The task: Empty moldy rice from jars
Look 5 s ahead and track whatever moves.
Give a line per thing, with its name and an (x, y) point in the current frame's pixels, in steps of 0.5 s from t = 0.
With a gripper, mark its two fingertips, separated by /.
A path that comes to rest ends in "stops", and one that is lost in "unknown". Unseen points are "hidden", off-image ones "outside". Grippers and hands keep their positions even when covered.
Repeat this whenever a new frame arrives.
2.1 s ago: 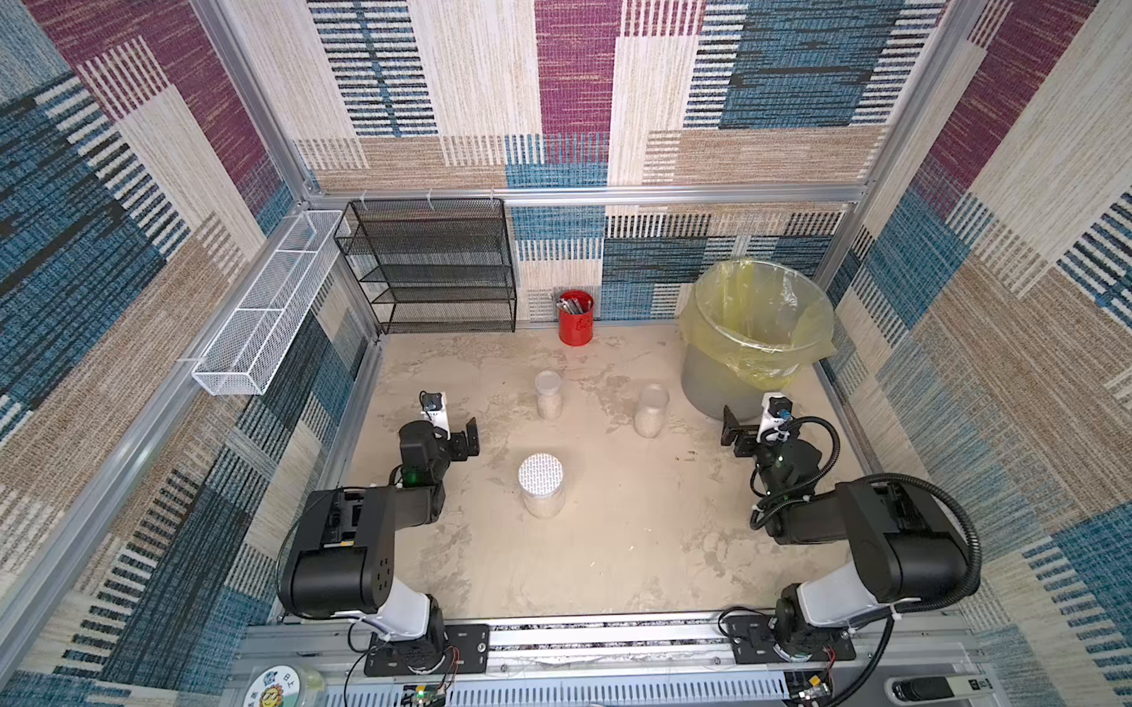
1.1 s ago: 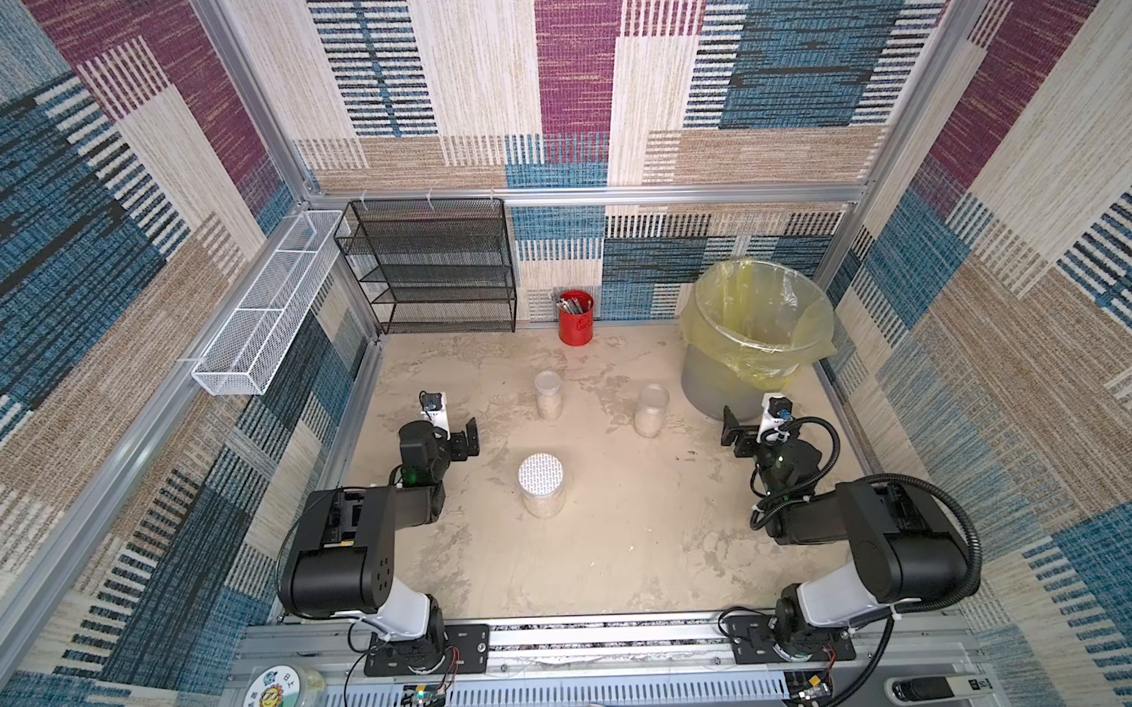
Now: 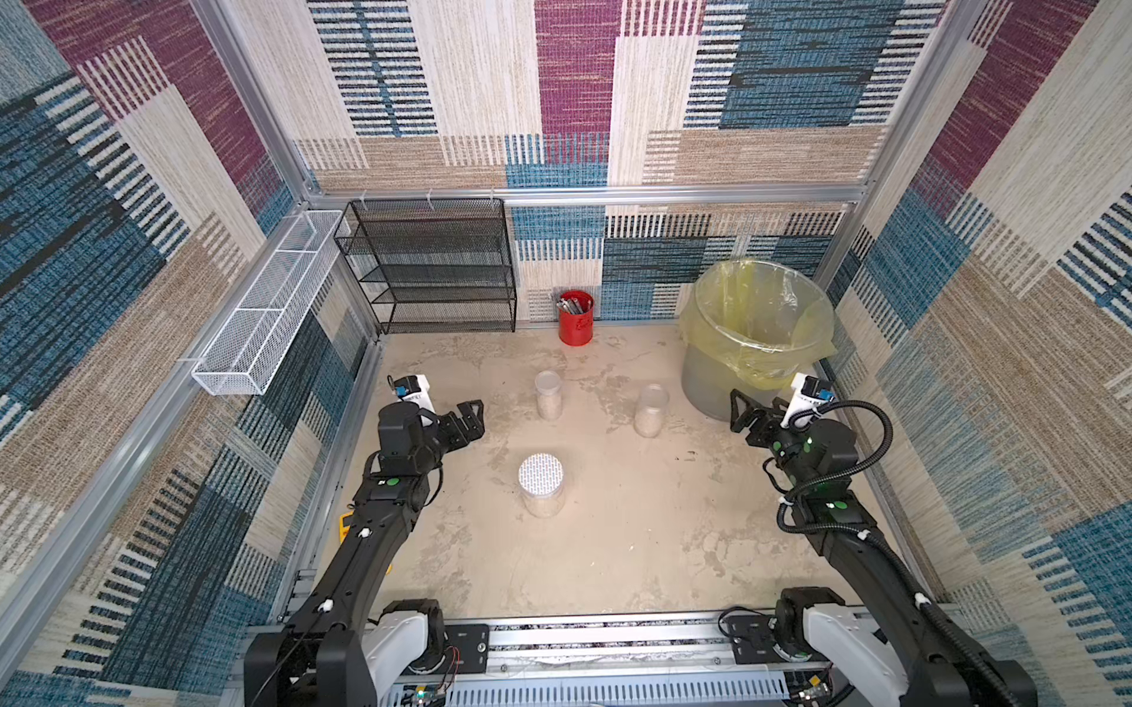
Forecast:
grey bin with yellow liner: (753, 339) (753, 339) (753, 339) (753, 339) (753, 339) (757, 345) (763, 355) (770, 368) (780, 396) (765, 399) (757, 398)
robot's left gripper: (443, 419)/(481, 404) (486, 447)/(522, 430) (493, 466)/(532, 453) (488, 476)/(528, 463) (485, 481)/(526, 468) (484, 486)/(526, 473) stops
robot's right gripper: (733, 392)/(773, 400) (693, 420)/(728, 430) (652, 426)/(694, 430) (651, 339)/(702, 334) (678, 310)/(727, 302) (688, 330)/(723, 322) (702, 337)/(718, 334) (710, 335)/(715, 334) (719, 371)/(724, 370) (704, 380)/(709, 379) (677, 383)/(711, 379)

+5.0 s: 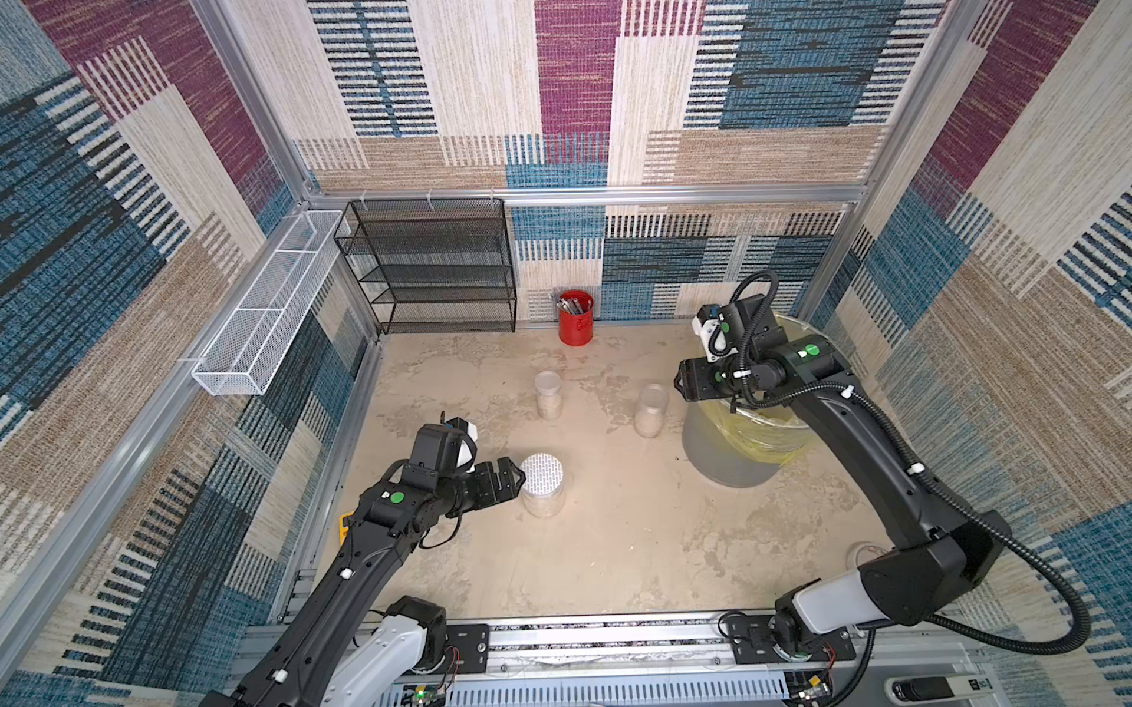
large clear jar of rice: (541, 490) (541, 490) (541, 490) (541, 490) (541, 490) (547, 482) (561, 462) (575, 442) (579, 443) stops
white patterned jar lid: (541, 472) (541, 472) (541, 472) (541, 472) (541, 472) (548, 464) (564, 443) (580, 423) (586, 423) (588, 429) (589, 432)
robot's left gripper: (482, 492)/(524, 477) (462, 501)/(507, 482) (441, 526)/(482, 494) (440, 545)/(475, 506) (442, 544)/(476, 505) (445, 539)/(479, 501) (460, 516)/(493, 488) (514, 474)/(554, 487) (540, 457)/(580, 489) (555, 444)/(592, 480) (568, 448)/(594, 478)
robot's right gripper: (677, 383)/(711, 379) (674, 361)/(724, 356) (550, 466)/(593, 440) (522, 493)/(563, 466) (523, 493)/(563, 466) (530, 493)/(564, 470) (530, 466)/(567, 446) (565, 437)/(602, 420) (571, 452)/(606, 435) (567, 458)/(599, 441) (569, 459)/(601, 443)

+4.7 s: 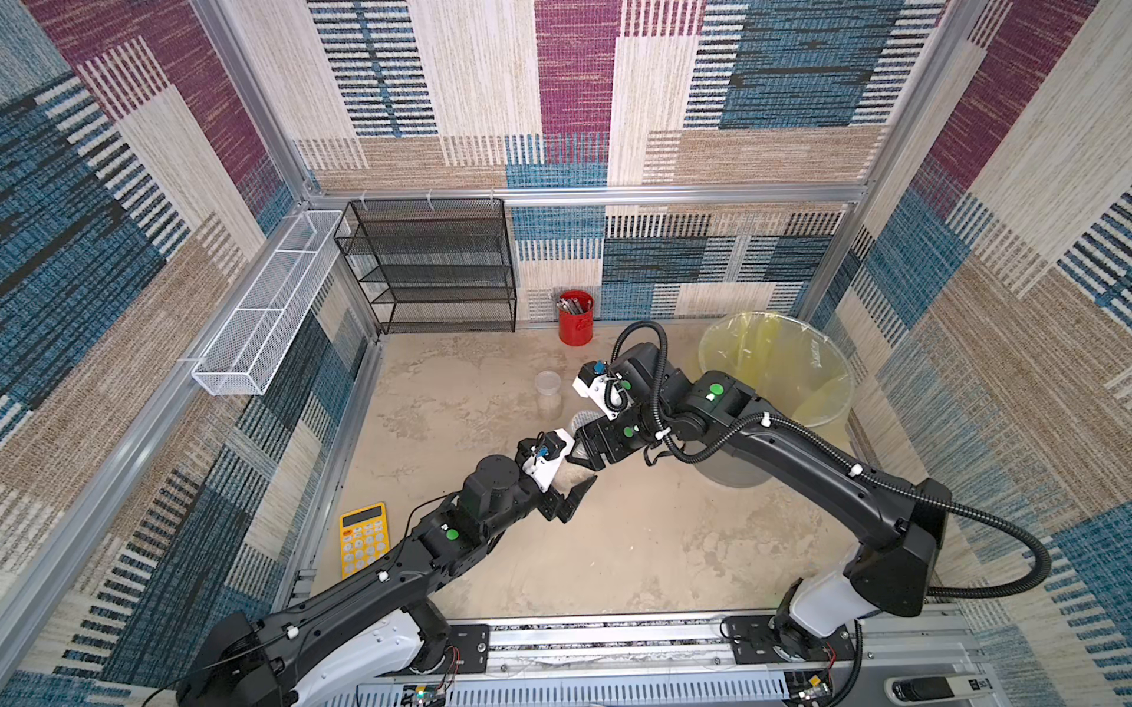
robot's left gripper: (560, 443)/(595, 478) (573, 451)/(593, 476) (568, 450)/(591, 477) (563, 448)/(587, 474) (558, 451)/(582, 477) (548, 451)/(574, 477) (548, 449)/(573, 475) (550, 447)/(574, 472) (551, 449)/(575, 474) (549, 446)/(573, 471) (548, 457)/(572, 483)
robot's right gripper: (567, 458)/(599, 441) (570, 460)/(602, 445) (569, 459)/(601, 443) (567, 456)/(603, 439) (581, 466)/(617, 448) (575, 428)/(614, 425) (563, 416)/(607, 426) (561, 432)/(605, 443) (560, 446)/(599, 454) (561, 444)/(598, 447) (569, 458)/(596, 444)

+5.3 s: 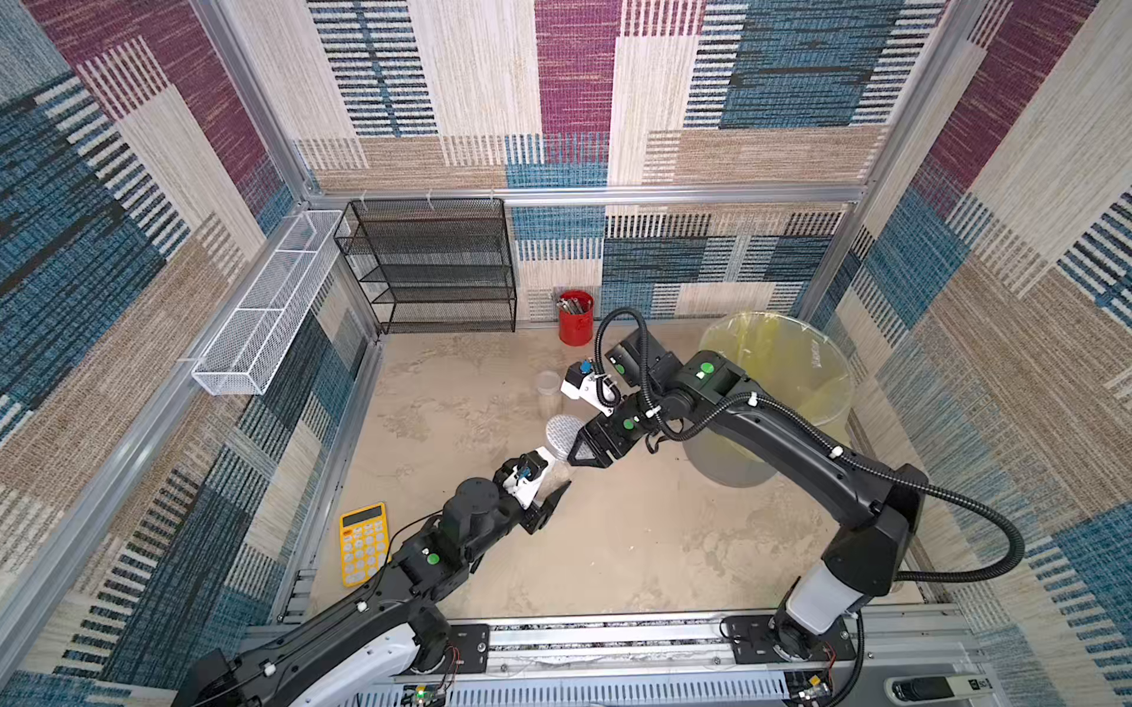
white patterned jar lid: (568, 437) (571, 439) (575, 441) (581, 442) (585, 444) (585, 445) (585, 445) (584, 444) (597, 425) (618, 424) (641, 478)
robot's right gripper: (572, 457)/(595, 437) (583, 442)/(614, 417) (579, 419)/(619, 424) (561, 428)/(605, 434) (558, 440)/(601, 442) (563, 441)/(596, 441) (561, 444)/(596, 440) (565, 445)/(597, 433) (577, 437)/(606, 423) (593, 440)/(621, 427) (621, 488)/(649, 479)

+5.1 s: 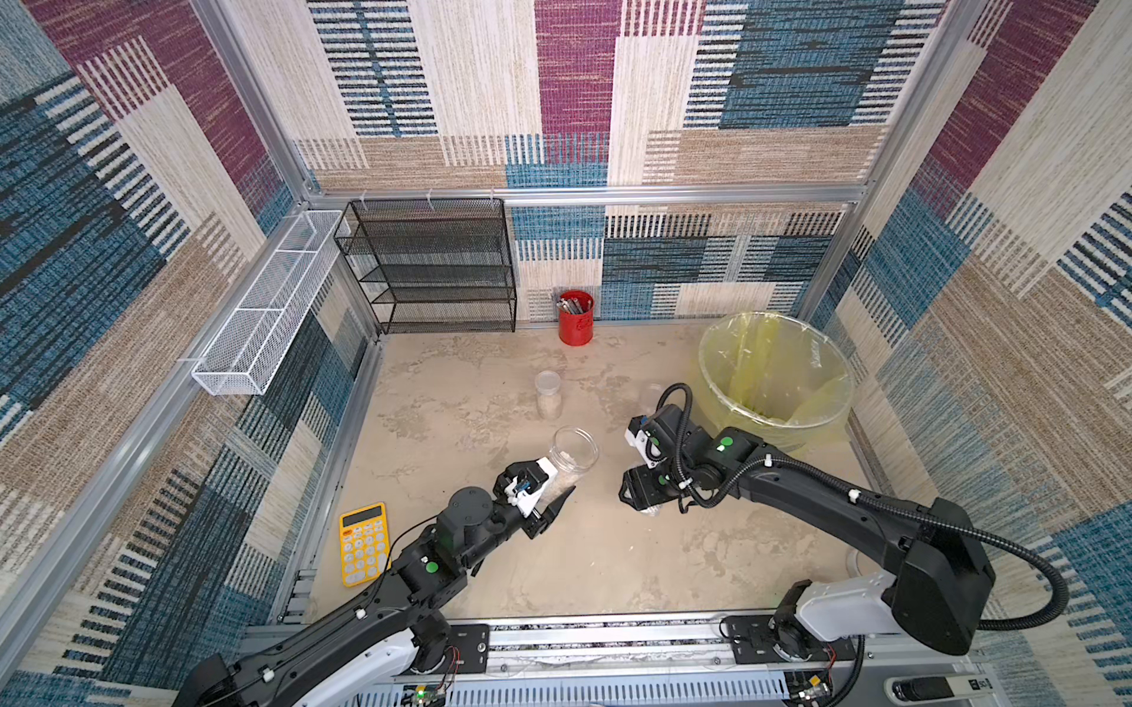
large clear jar of rice: (564, 465) (562, 465) (571, 456) (584, 442) (605, 419) (635, 397) (648, 387) (627, 400) (598, 419) (575, 435) (565, 435)
robot's left gripper: (548, 459)/(572, 487) (546, 461)/(570, 489) (553, 452)/(578, 479) (565, 443)/(589, 471) (585, 420)/(607, 451) (622, 380)/(640, 416) (630, 377)/(646, 414) (609, 391)/(626, 428) (569, 421)/(590, 456) (552, 432)/(576, 465) (545, 432)/(571, 463)
robot's right gripper: (621, 497)/(649, 488) (618, 508)/(647, 502) (618, 510)/(653, 503) (619, 506)/(661, 498) (634, 514)/(673, 506) (659, 529)/(698, 531) (680, 488)/(709, 498) (692, 428)/(722, 428) (671, 365)/(724, 365) (684, 386)/(722, 380) (699, 392)/(718, 388)

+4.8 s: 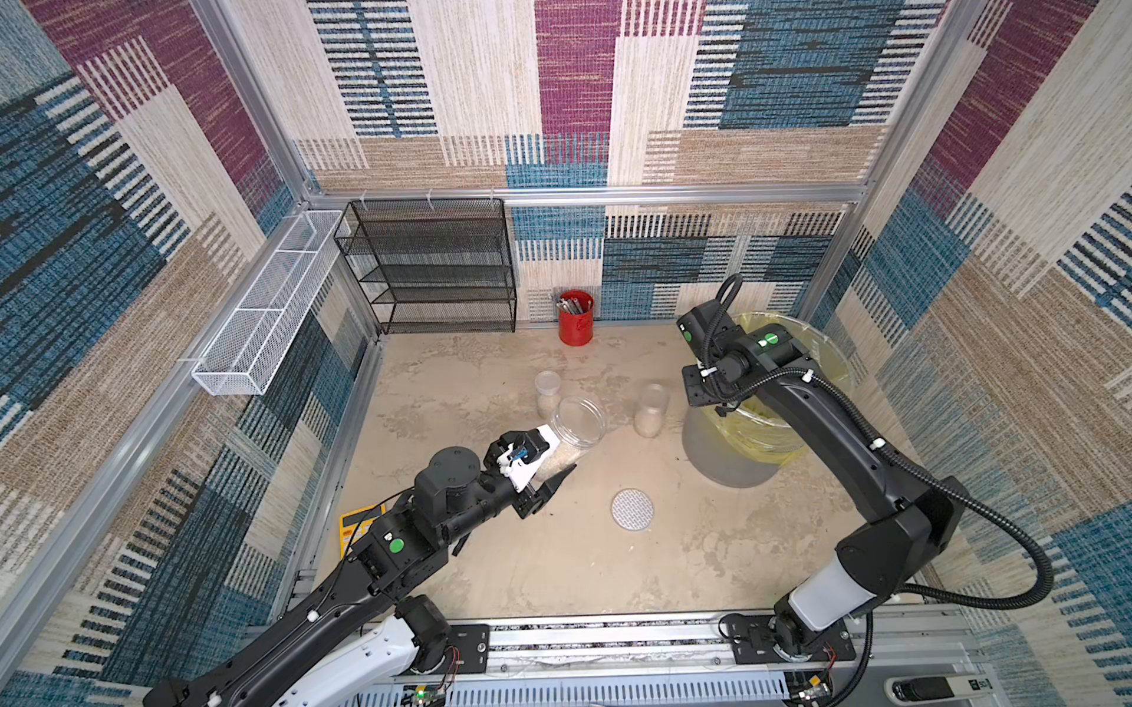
grey bin with yellow liner: (766, 396) (775, 399) (769, 385) (767, 363) (711, 342) (586, 355) (532, 391) (509, 398) (516, 382) (481, 387) (474, 394)
large clear jar of rice: (568, 437) (561, 433) (541, 433) (528, 437) (501, 442) (448, 454) (407, 465) (396, 470) stops
small clear jar of rice: (548, 394) (548, 394) (548, 394) (548, 394) (548, 394) hidden hidden hidden hidden hidden (568, 368)
robot's left gripper: (549, 433)/(573, 465) (540, 431)/(567, 462) (521, 436)/(550, 463) (512, 440)/(542, 465) (490, 443)/(523, 465) (437, 458)/(474, 471) (398, 471)/(438, 478) (386, 477)/(428, 482) stops
robot's right gripper: (697, 391)/(720, 386) (708, 390)/(715, 388) (715, 361)/(721, 361) (735, 327)/(742, 327) (711, 307)/(716, 306) (584, 342)/(587, 339) (506, 390)/(509, 386) (474, 422)/(476, 417) (467, 421)/(470, 416) (456, 434)/(466, 414) (450, 440)/(473, 399)

